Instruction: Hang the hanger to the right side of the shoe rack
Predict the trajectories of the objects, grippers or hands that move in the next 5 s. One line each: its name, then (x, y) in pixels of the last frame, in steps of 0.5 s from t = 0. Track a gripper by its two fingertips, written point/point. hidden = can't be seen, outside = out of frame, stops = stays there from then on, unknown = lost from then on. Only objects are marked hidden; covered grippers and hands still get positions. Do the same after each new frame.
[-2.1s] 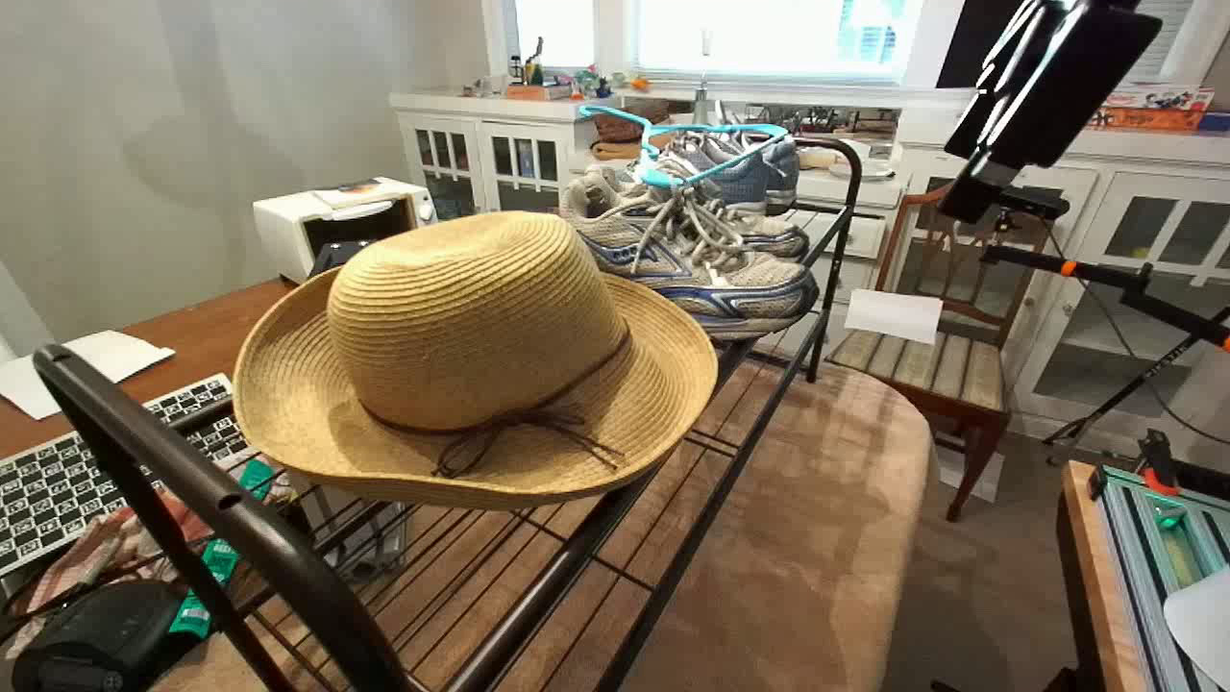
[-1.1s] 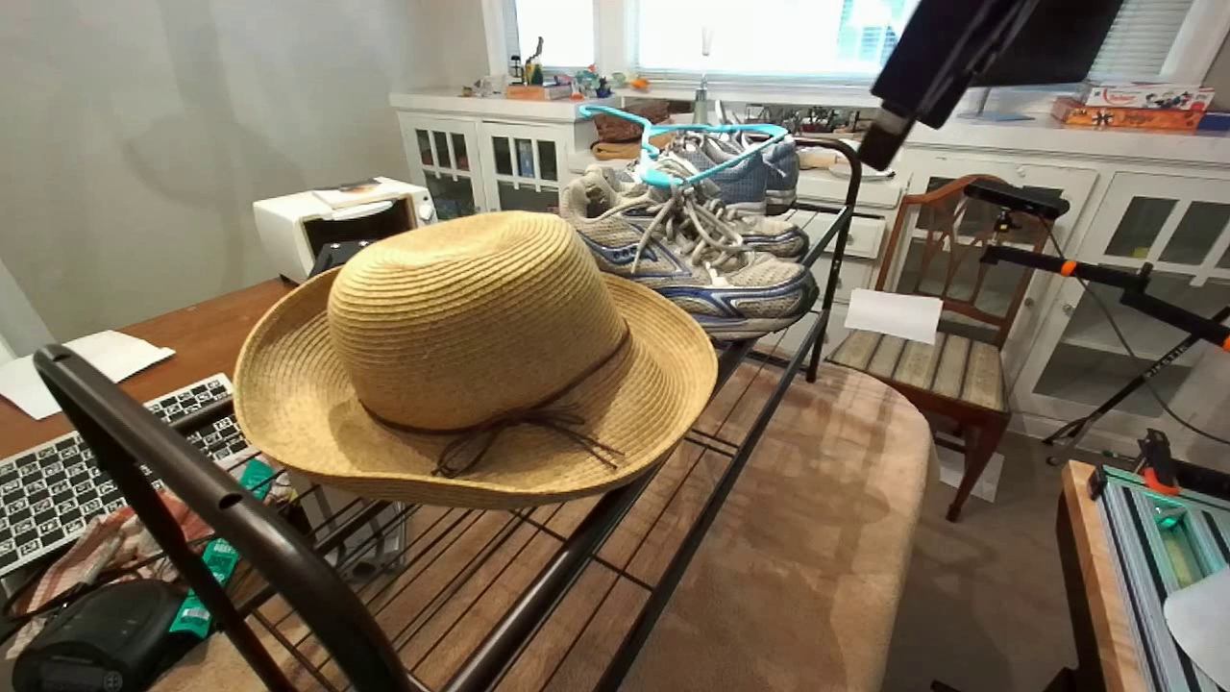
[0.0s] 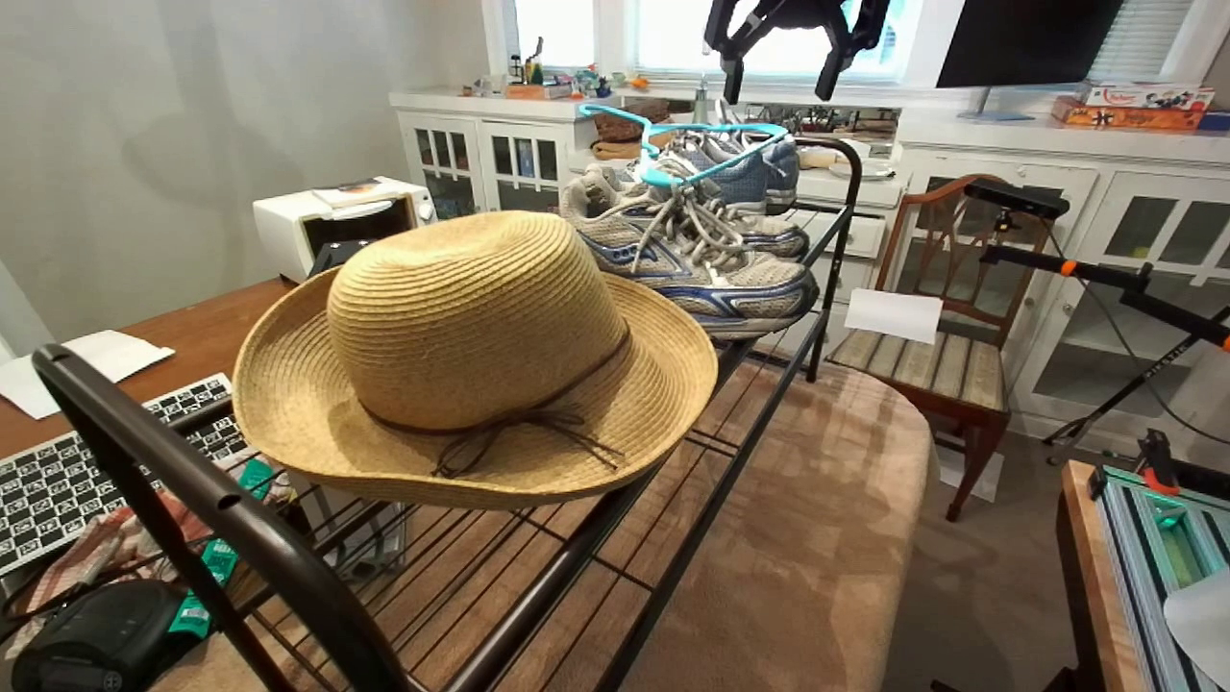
gripper: (819, 98)/(735, 102) (821, 95)/(738, 101) (813, 82)/(732, 84) (794, 67)/(723, 70) (773, 78)/(709, 85) (766, 85)/(703, 91) (767, 94)/(702, 98) (769, 107)/(700, 109) (740, 124)/(671, 117) (718, 106)/(650, 92) (699, 105)/(634, 95)

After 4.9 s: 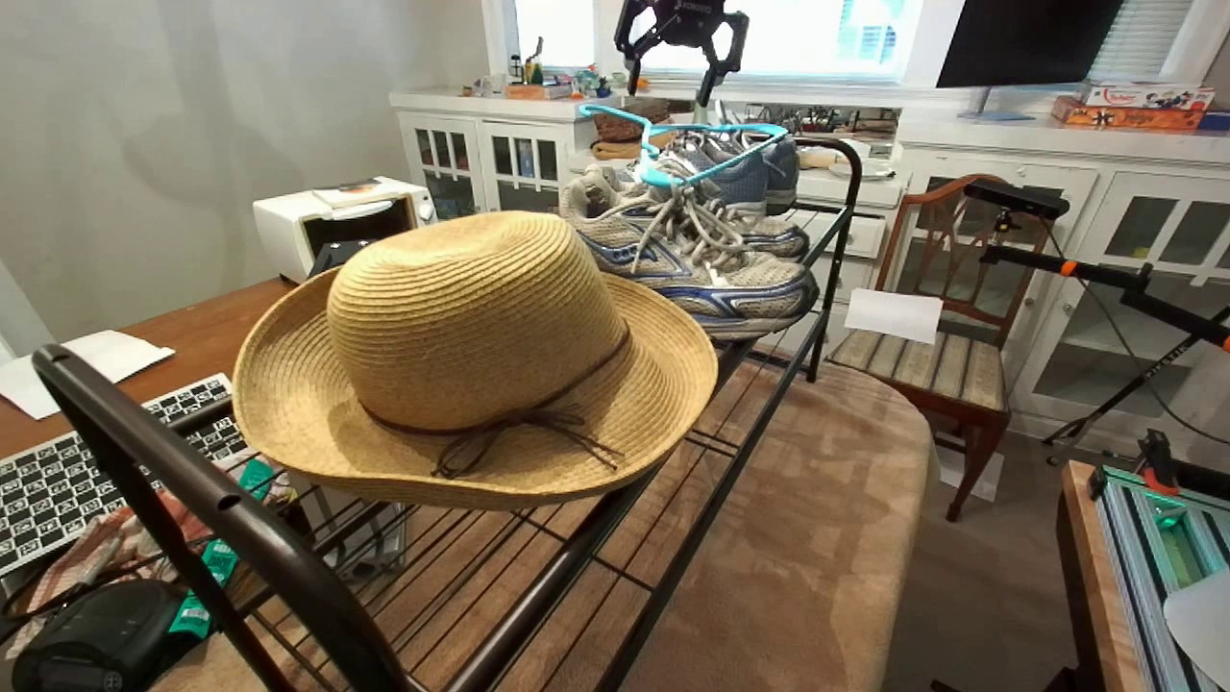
turquoise plastic hanger: (688, 144) (688, 144) (688, 144) (688, 144) (688, 144) (688, 144) (690, 146) (687, 147) (685, 148) (684, 148) (650, 147)
gripper: (700, 105)/(635, 94) (696, 102)/(632, 92) (678, 91)/(626, 83) (678, 93)/(643, 91) (674, 113)/(657, 117) (666, 123)/(652, 129) (662, 133)/(648, 140) (660, 133)/(647, 141) (661, 133)/(653, 143) (662, 134)/(662, 145) (655, 132)/(654, 136)

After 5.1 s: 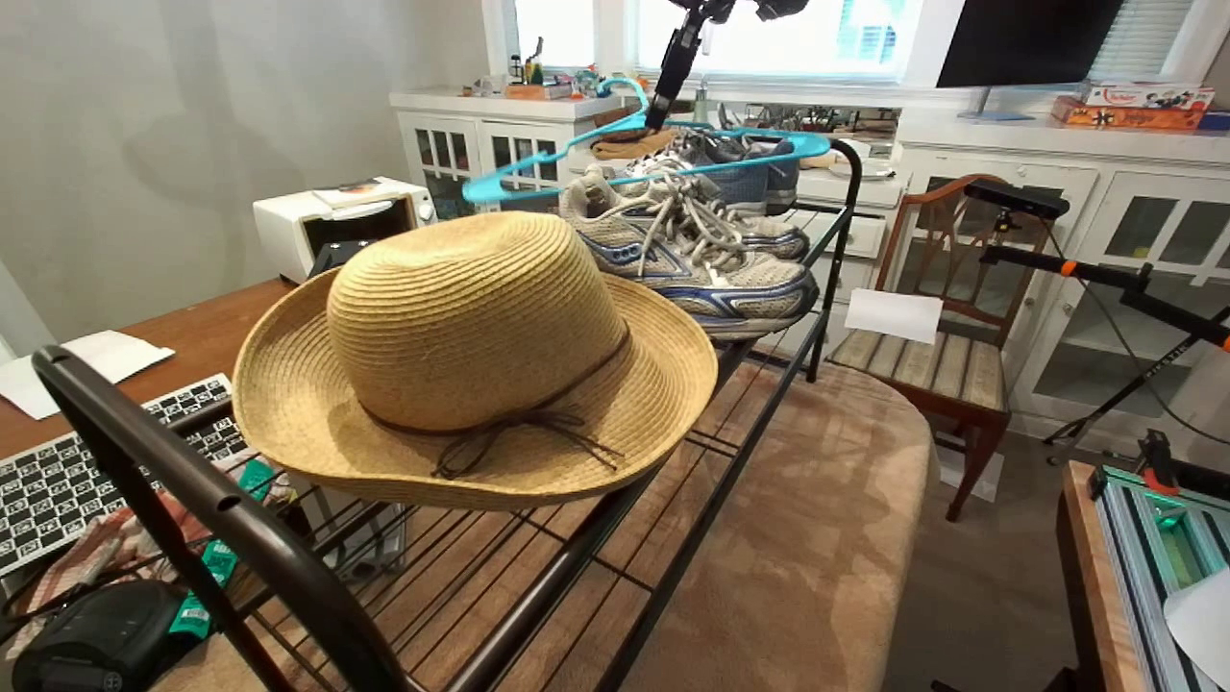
turquoise plastic hanger: (640, 146) (640, 126) (642, 98) (650, 56) (655, 40) (657, 40) (664, 32) (694, 36) (723, 46) (717, 44) (711, 43)
gripper: (653, 127)/(653, 129) (649, 101)/(649, 102) (646, 53)/(646, 53) outside outside outside outside outside outside (762, 12)/(766, 12) (738, 2)/(742, 2)

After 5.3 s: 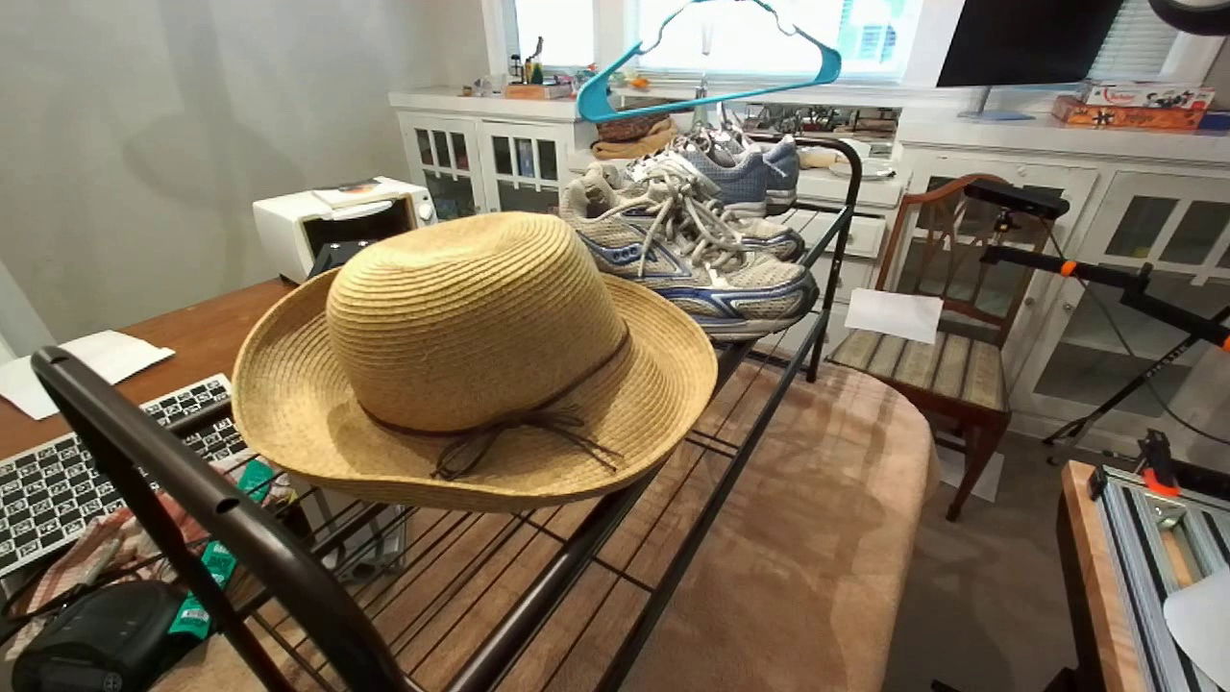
turquoise plastic hanger: (707, 42) (746, 53) (781, 72) (791, 77) (795, 75) (800, 75) (837, 76) (870, 81) (881, 82) (907, 95) (934, 111)
gripper: outside (765, 3)/(770, 2) (789, 28)/(793, 27) (802, 31)/(807, 30) (803, 27)/(808, 26) (806, 27)/(810, 26) (866, 28)/(872, 26) (909, 35)/(915, 33) (912, 33)/(919, 31) (927, 53)/(934, 51) (950, 77)/(957, 76)

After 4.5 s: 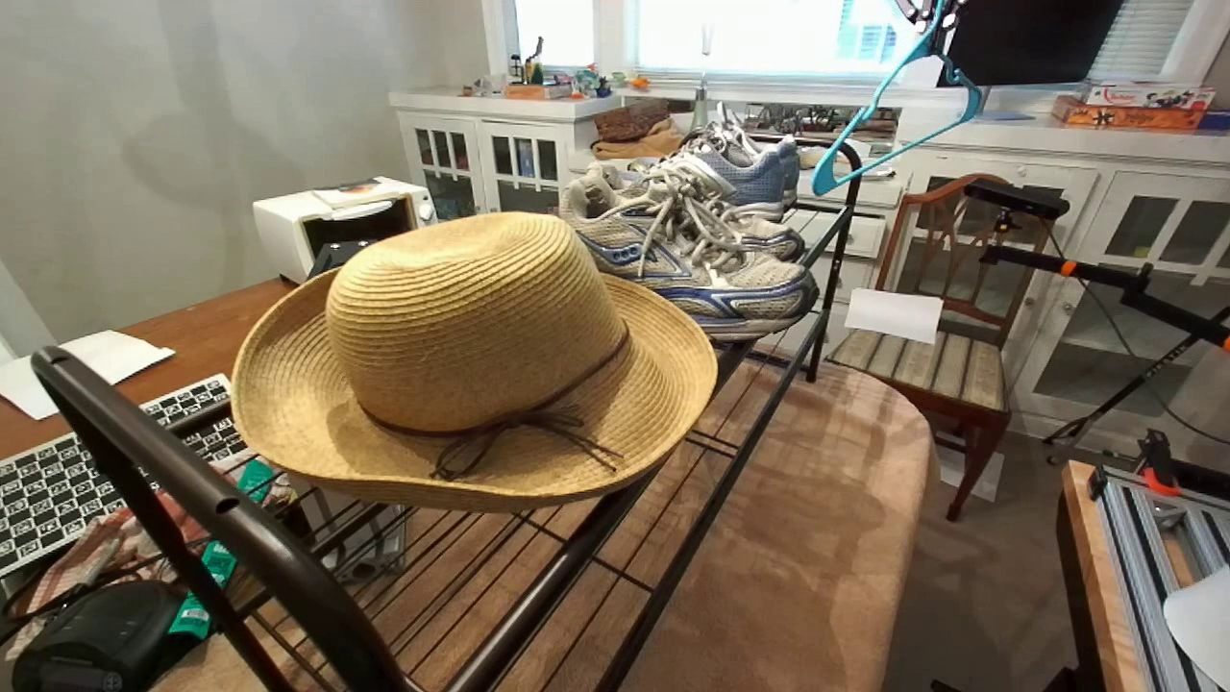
turquoise plastic hanger: (909, 96) (934, 113) (928, 140) (896, 161) (865, 173) (833, 182) (809, 189) (794, 192) (787, 195) (782, 201) (779, 203)
gripper: (928, 55)/(935, 53) (951, 79)/(958, 77) (935, 104)/(941, 102) (896, 118)/(902, 117) (868, 126)/(873, 124) (838, 131)/(843, 130) (819, 133)/(823, 132) (809, 137)/(813, 136) (804, 144)/(808, 143) (803, 157)/(807, 157) (802, 161)/(806, 161)

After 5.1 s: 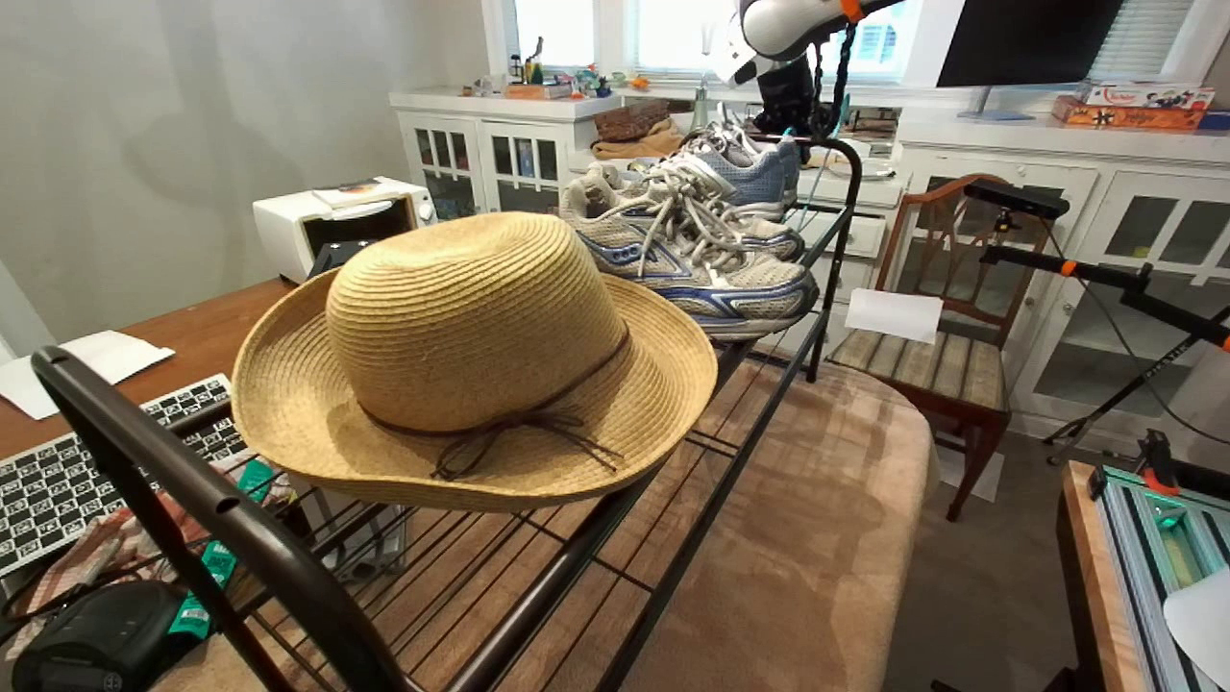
turquoise plastic hanger: (778, 204) (772, 199) (757, 181) (754, 181) (775, 189) (759, 204) (751, 211) stops
gripper: (801, 161)/(806, 161) (795, 159)/(799, 159) (785, 157)/(789, 158) (781, 159)/(787, 160) (769, 156)/(796, 159) (761, 144)/(800, 150) (759, 131)/(802, 138) (769, 113)/(811, 122) (784, 100)/(826, 109) (815, 79)/(858, 86) (839, 61)/(873, 67)

